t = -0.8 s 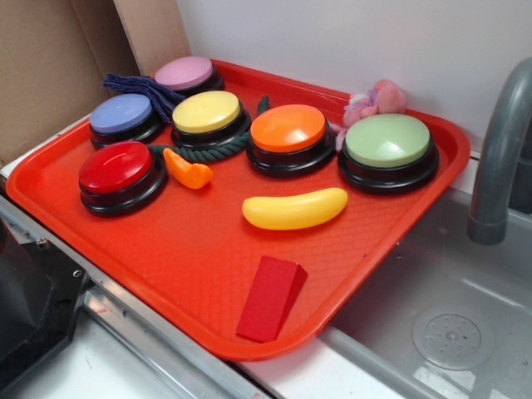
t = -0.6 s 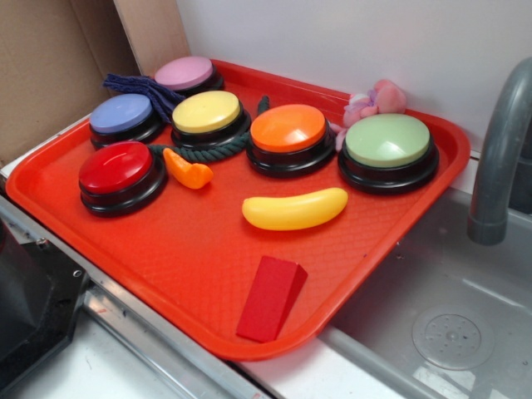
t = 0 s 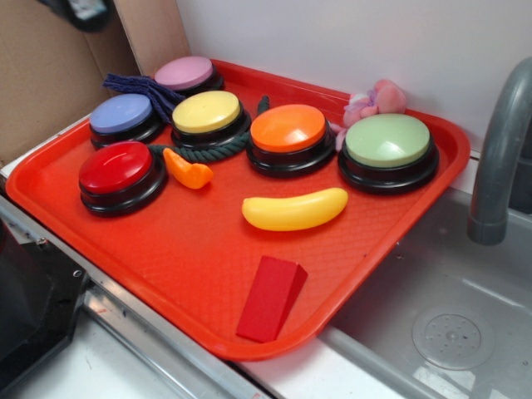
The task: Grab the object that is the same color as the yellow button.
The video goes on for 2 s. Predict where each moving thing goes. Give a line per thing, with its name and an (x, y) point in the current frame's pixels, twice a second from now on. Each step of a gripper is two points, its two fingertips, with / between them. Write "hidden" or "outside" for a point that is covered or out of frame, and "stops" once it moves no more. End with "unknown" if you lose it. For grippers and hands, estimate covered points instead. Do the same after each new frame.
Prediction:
robot's right gripper: (64, 4)/(98, 21) (200, 74)/(228, 103) (278, 157)/(300, 198) (304, 202)/(325, 247) (309, 210)/(325, 238)

